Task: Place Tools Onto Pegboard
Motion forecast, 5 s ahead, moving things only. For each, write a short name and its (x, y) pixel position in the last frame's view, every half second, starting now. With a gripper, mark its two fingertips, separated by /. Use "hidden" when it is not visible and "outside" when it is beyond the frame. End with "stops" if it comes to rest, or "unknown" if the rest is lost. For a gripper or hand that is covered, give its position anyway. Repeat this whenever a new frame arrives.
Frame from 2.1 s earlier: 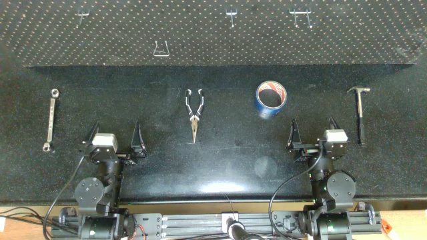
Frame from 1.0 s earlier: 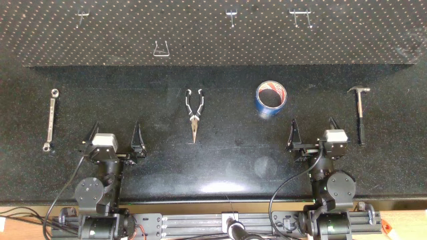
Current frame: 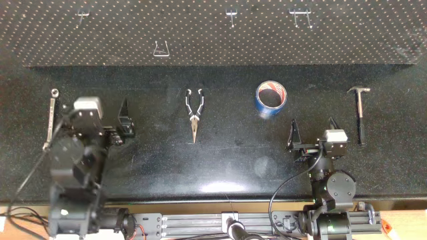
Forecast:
silver ring wrench: (51, 120) (51, 120) (51, 120) (51, 120) (51, 120) (37, 109) (23, 98) (29, 73) (74, 51) (78, 68) (79, 69)
robot's left gripper: (86, 96)/(127, 95) (10, 152)/(56, 143) outside/(28, 139) (30, 126)/(62, 125) (31, 122)/(62, 120) (51, 118)/(56, 117) (54, 119)/(55, 119) (17, 62)/(19, 62) (84, 55)/(86, 55) (74, 62)/(76, 62) (84, 70)/(86, 69)

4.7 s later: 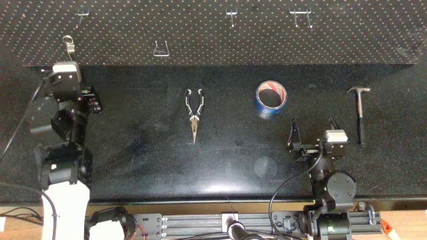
silver ring wrench: (75, 75) (81, 66) (86, 57) (91, 49) (95, 37) stops
robot's left gripper: (84, 68)/(85, 68) (82, 65)/(84, 64) (87, 56)/(88, 56) (87, 58)/(98, 57) (68, 122)/(111, 119) (164, 81)/(201, 92) (180, 100)/(215, 97) (182, 107)/(214, 103) stops

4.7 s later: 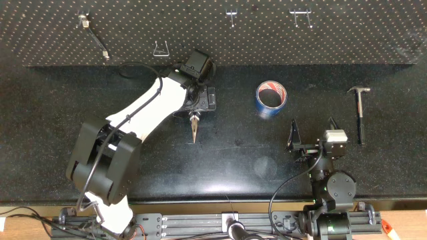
black and white pliers: (194, 114) (194, 114) (194, 113) (178, 94) (139, 45) (144, 41) (142, 38) (146, 38) (160, 42) (164, 43) (164, 43)
robot's left gripper: (184, 106)/(214, 104) (183, 106)/(213, 104) (189, 105)/(206, 104) (190, 105)/(206, 104) (127, 29)/(150, 26) (132, 26)/(153, 25) (133, 23)/(153, 21) (139, 25)/(158, 24) (138, 28)/(170, 27) (69, 114)/(109, 107) (98, 123)/(134, 121)

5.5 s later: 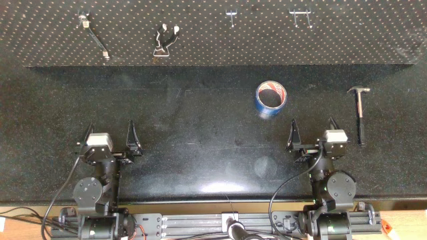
blue tape roll: (271, 98) (271, 98) hidden (270, 101) (243, 46) (233, 28) stops
robot's right gripper: (297, 122)/(331, 120) (251, 99)/(281, 93) (245, 101)/(274, 101) (259, 102)/(260, 102) (233, 47)/(234, 46) (210, 32)/(224, 28) (341, 81)/(378, 91) (366, 123)/(400, 130) (356, 127)/(386, 125) (353, 125)/(383, 124) (349, 126)/(378, 128)

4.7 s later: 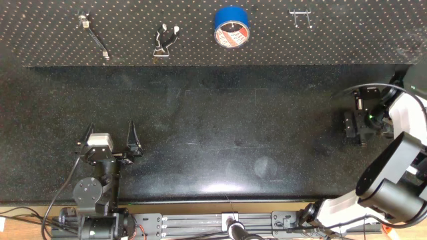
claw hammer with black handle: (360, 114) (360, 114) (359, 114) (358, 114) (357, 115) (331, 84) (306, 53) (300, 42) (300, 37) (299, 33) (299, 33)
robot's right gripper: (350, 129)/(381, 128) (354, 127)/(371, 128) (362, 130)/(367, 130) (363, 130)/(366, 130) (362, 132)/(364, 132) (313, 66)/(314, 65) (302, 67)/(303, 67) (301, 60)/(302, 60) (297, 66)/(336, 56) (286, 120)/(318, 115) (291, 124)/(326, 119)

